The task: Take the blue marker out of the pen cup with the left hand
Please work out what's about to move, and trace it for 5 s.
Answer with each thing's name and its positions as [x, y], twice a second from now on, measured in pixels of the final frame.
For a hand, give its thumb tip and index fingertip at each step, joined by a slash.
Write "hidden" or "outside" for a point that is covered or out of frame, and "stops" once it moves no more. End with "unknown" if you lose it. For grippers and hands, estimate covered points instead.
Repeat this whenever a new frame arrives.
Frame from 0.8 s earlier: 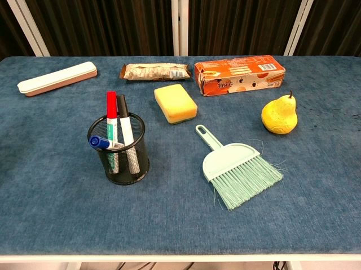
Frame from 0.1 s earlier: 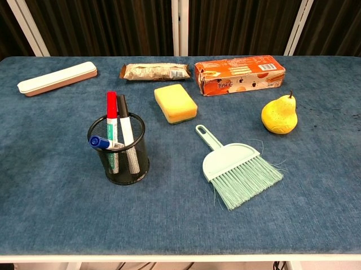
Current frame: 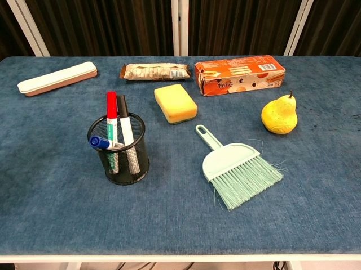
blue-capped marker: [112, 146] [112, 146] [112, 146] [112, 146] [111, 146] [109, 145] [107, 144] [106, 144] [103, 144] [100, 134] [72, 57]
red-capped marker: [112, 133] [112, 133] [112, 133] [112, 133] [112, 133] [112, 133] [112, 133] [112, 133] [112, 133] [121, 134] [121, 134]
black-capped marker: [127, 134] [127, 134] [127, 134] [127, 134] [127, 134] [127, 134] [127, 134] [127, 134] [127, 134] [135, 134] [135, 134]
five-fingered robot hand: outside [0, 153]/[55, 56] [57, 167]/[109, 93] [90, 168]/[131, 121] [99, 161]/[122, 136] [105, 154]/[118, 140] [105, 149]/[114, 137] [105, 144]/[100, 135] [111, 138]/[89, 131] [111, 116]/[81, 109] [77, 20]/[35, 10]

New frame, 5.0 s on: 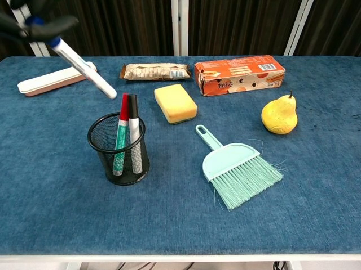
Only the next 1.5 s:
blue-capped marker: [72, 57] [52, 48] [69, 102] [67, 120]
five-fingered robot hand: [77, 20]/[35, 10] [53, 12]/[20, 7] [68, 65]/[67, 53] outside

